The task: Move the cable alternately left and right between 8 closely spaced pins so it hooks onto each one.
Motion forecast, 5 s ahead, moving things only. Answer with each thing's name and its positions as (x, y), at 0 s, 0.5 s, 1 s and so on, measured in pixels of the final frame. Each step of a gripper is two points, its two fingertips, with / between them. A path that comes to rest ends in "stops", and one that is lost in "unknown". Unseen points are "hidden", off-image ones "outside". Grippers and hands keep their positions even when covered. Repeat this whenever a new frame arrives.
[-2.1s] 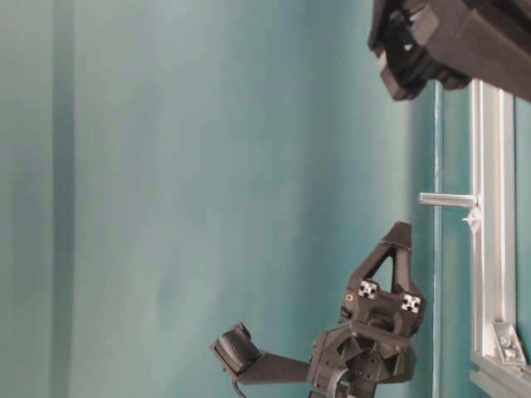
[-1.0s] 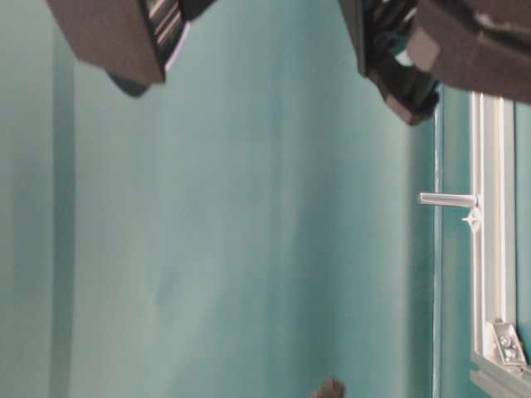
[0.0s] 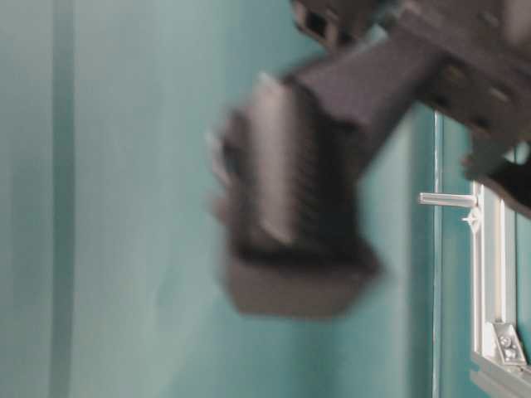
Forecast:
robot's right gripper: outside outside outside outside outside outside outside outside outside outside (525, 38)/(529, 13)

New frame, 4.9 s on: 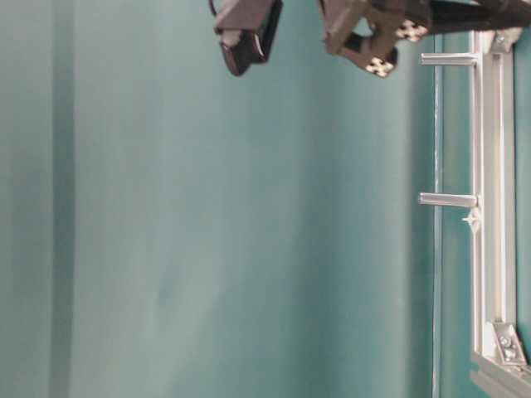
robot's right gripper: (519, 32)/(524, 6) outside outside outside outside outside outside outside outside outside outside

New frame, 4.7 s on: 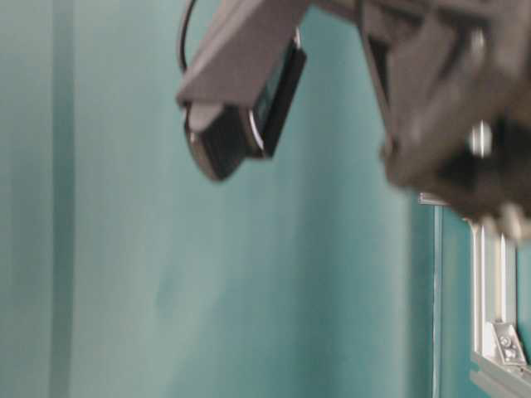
robot's right gripper: outside outside outside outside outside outside outside outside outside outside (529, 339)/outside

